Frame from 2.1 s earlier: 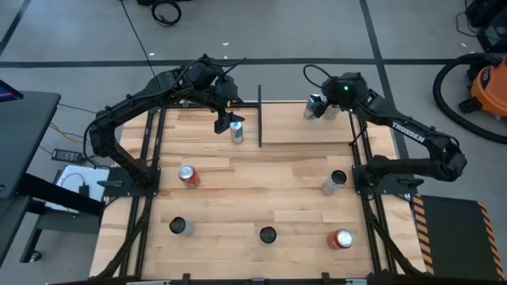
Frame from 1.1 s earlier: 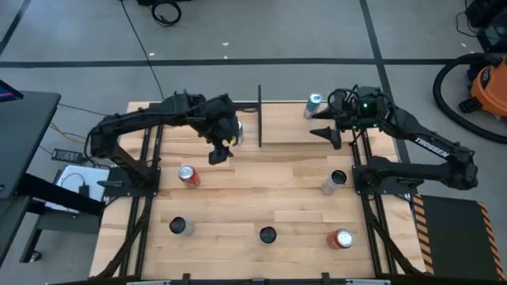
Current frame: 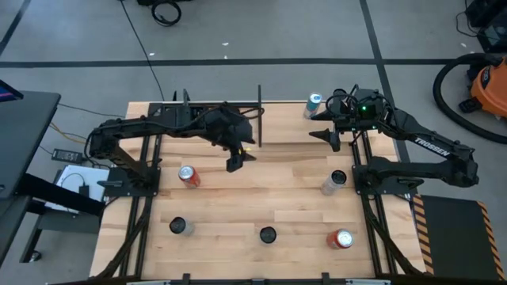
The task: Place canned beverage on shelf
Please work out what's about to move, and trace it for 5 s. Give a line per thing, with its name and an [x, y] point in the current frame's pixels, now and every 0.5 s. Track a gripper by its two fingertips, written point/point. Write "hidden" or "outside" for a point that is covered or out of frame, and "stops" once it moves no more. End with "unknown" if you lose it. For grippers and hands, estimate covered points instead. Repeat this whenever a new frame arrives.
robot's left gripper: [256, 143]/[256, 158] [261, 135]/[261, 151] [258, 135]/[259, 155] [264, 121]/[266, 140] [262, 122]/[265, 140] [234, 138]/[239, 155] [228, 148]/[232, 166] [211, 147]/[218, 165] [201, 147]/[209, 165] [183, 152]/[193, 169] [180, 159]/[191, 174]
robot's right gripper: [309, 134]/[311, 120] [309, 136]/[311, 121] [308, 137]/[310, 123] [308, 137]/[310, 124] [309, 139]/[311, 125] [307, 139]/[309, 126] [306, 141]/[307, 127] [310, 143]/[311, 129] [317, 145]/[318, 131] stops

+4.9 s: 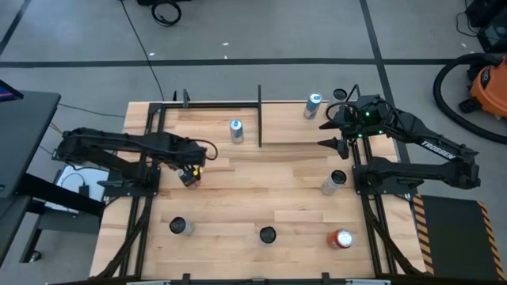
red soda can: [189, 177] [190, 177] [191, 177] [192, 177] [195, 177] [203, 177] [222, 159] [248, 131] [272, 109] [278, 114] [277, 121]
robot's left gripper: [180, 157]/[190, 172] [181, 160]/[192, 174] [185, 161]/[196, 175] [183, 169]/[194, 182] [188, 169]/[198, 182] [193, 171]/[200, 183] [216, 147]/[221, 161] [237, 98]/[243, 115] [266, 97]/[269, 114] [276, 103]/[274, 119] [276, 113]/[272, 128]

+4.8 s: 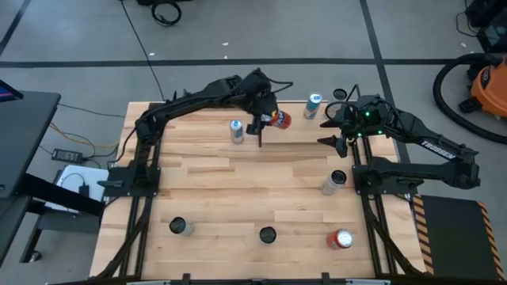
red soda can: [276, 118] [277, 126] [277, 127] [277, 128] [277, 128] [274, 127] stops

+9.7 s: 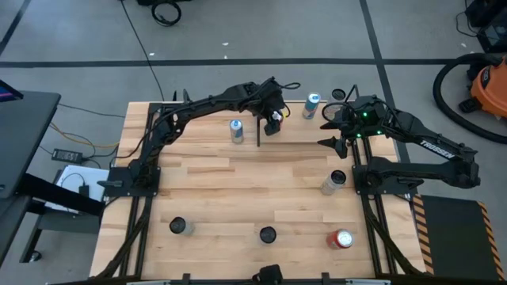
robot's left gripper: [273, 110]/[279, 125] [274, 109]/[279, 125] [283, 102]/[289, 118] [285, 92]/[294, 106] [280, 83]/[287, 99] [272, 76]/[278, 92] [261, 74]/[268, 91] [259, 77]/[266, 93] [259, 77]/[266, 93] [258, 78]/[265, 95] [256, 81]/[263, 98]
robot's right gripper: [317, 143]/[320, 129] [317, 143]/[320, 129] [317, 143]/[320, 129] [313, 140]/[316, 127] [300, 136]/[302, 122] [285, 130]/[288, 110] [274, 122]/[278, 103] [272, 122]/[276, 106] [272, 121]/[276, 110] [275, 115]/[282, 106] [278, 113]/[287, 106]

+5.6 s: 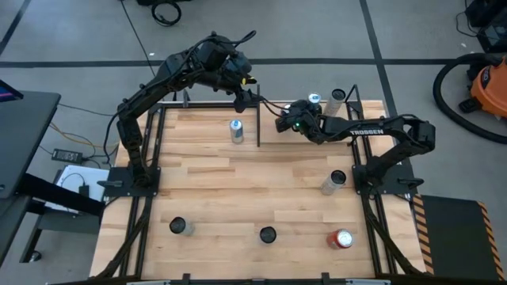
robot's right gripper: [284, 111]/[295, 107] [286, 108]/[297, 105] [286, 107]/[298, 104] [286, 105]/[298, 103] [283, 106]/[296, 102] [278, 108]/[294, 100] [277, 111]/[286, 96] [285, 106]/[293, 90] [283, 112]/[290, 97] [284, 111]/[292, 97] [284, 111]/[290, 101]

